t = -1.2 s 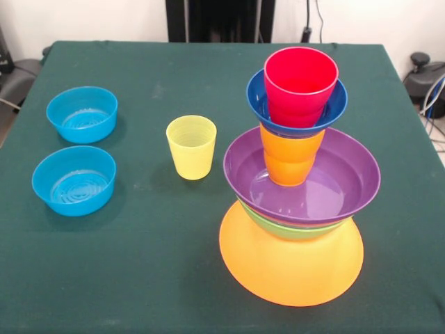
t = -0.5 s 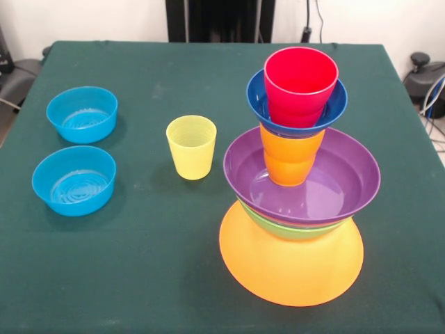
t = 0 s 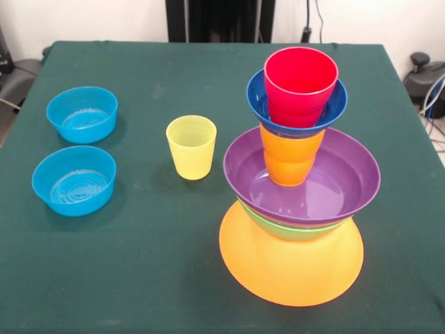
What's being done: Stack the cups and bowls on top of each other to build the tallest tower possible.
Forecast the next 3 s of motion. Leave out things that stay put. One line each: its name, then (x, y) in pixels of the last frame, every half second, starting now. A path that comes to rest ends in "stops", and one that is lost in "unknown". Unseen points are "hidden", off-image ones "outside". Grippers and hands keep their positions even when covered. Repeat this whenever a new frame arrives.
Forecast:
light green bowl: hidden hidden hidden hidden hidden (289, 1) (301, 4)

